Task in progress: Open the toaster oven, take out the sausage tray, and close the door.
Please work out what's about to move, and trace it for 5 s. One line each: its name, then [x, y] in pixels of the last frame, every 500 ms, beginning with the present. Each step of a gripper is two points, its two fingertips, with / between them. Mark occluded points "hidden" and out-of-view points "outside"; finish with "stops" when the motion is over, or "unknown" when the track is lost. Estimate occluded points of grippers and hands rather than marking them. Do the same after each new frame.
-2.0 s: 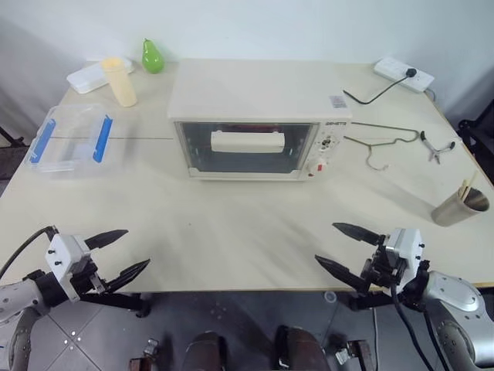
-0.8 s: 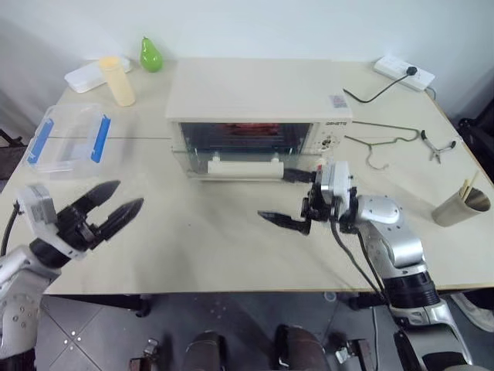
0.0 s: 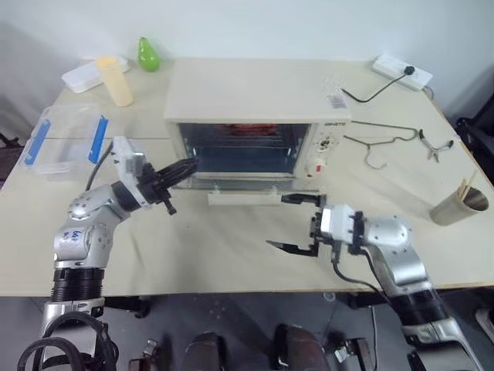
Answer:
glass toaster oven door with white handle: [244, 184] [243, 205] [243, 206] [239, 207] [236, 207] [234, 207] [229, 204] [226, 202] [235, 202] stops
ridged metal baking tray: [244, 131] [244, 131] [243, 131] [239, 131] [235, 131] [232, 132] [229, 134] [225, 155] [235, 170] [239, 178] [238, 175]
red sausage: [238, 124] [238, 124] [237, 124] [235, 124] [232, 124] [229, 123] [222, 122] [218, 141] [228, 155] [229, 162] [229, 159]
red sausage: [246, 126] [246, 126] [246, 126] [242, 126] [239, 125] [237, 125] [232, 124] [229, 145] [239, 158] stops
red sausage: [255, 128] [255, 128] [254, 127] [251, 127] [247, 127] [245, 127] [244, 128] [242, 153] [253, 165] stops
left gripper: [195, 159]/[198, 166] [200, 196]/[205, 202] [171, 188]/[189, 206] [166, 178]/[189, 198] [162, 168]/[188, 191] [165, 154]/[192, 177] [166, 128]/[193, 151] [166, 131]/[192, 153] [174, 138]/[193, 162] [167, 172]/[181, 185] [193, 180]/[192, 186]
right gripper: [278, 199]/[266, 241] [322, 204]/[307, 242] [261, 149]/[239, 188] [252, 146]/[239, 175] [243, 144]/[238, 162] [238, 143]/[238, 153] [236, 150]/[236, 155] [235, 178]/[235, 182] [245, 191]/[247, 196] [253, 197]/[254, 202] [252, 194]/[254, 198]

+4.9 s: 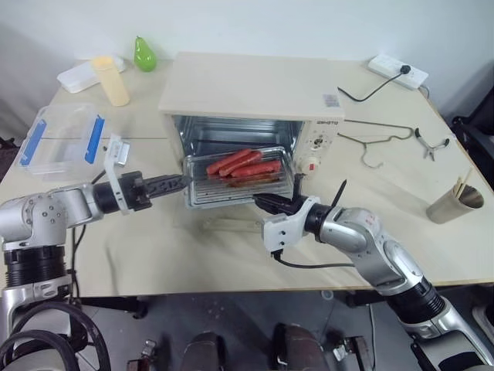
glass toaster oven door with white handle: [235, 202] [235, 202] [235, 202] [235, 202] [235, 202] [238, 201] [239, 201] [239, 189] [241, 173] [243, 157] [245, 144]
ridged metal baking tray: [239, 177] [235, 167] [239, 173] [236, 181] [204, 203] [148, 206] [92, 199] [85, 201] [126, 212] [177, 226] [224, 233]
red sausage: [229, 161] [226, 151] [233, 160] [239, 177] [208, 199] [153, 199] [104, 194] [99, 196] [136, 211] [182, 228] [226, 238]
red sausage: [240, 163] [239, 153] [246, 165] [252, 182] [221, 203] [170, 198] [118, 188] [113, 190] [151, 208] [197, 230] [239, 245]
red sausage: [255, 169] [255, 158] [262, 180] [261, 190] [234, 214] [188, 207] [133, 188] [126, 187] [162, 209] [207, 236] [248, 254]
left gripper: [190, 179]/[188, 184] [207, 188]/[205, 192] [201, 196]/[199, 201] [197, 207]/[196, 212] [166, 235]/[167, 239] [128, 250]/[130, 255] [98, 247]/[102, 250] [97, 246]/[102, 249] [119, 252]/[123, 256] [146, 261]/[148, 265] [175, 259]/[176, 264]
right gripper: [252, 196]/[254, 200] [252, 187]/[254, 192] [253, 196]/[255, 200] [248, 194]/[249, 223] [273, 189]/[269, 229] [300, 203]/[297, 223] [301, 225]/[300, 230] [297, 209]/[296, 213] [309, 209]/[306, 224] [325, 215]/[320, 243] [343, 225]/[333, 264]

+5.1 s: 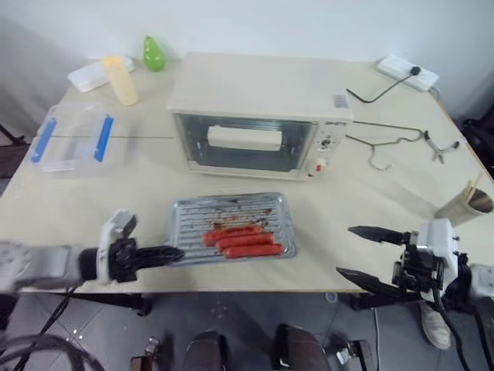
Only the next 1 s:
ridged metal baking tray: [231, 229] [262, 230] [259, 233]
red sausage: [233, 234] [259, 209] [256, 211]
red sausage: [245, 241] [269, 217] [267, 218]
red sausage: [252, 250] [278, 225] [275, 225]
left gripper: [183, 251]/[184, 255] [219, 243]/[220, 246] [218, 243]/[215, 248]

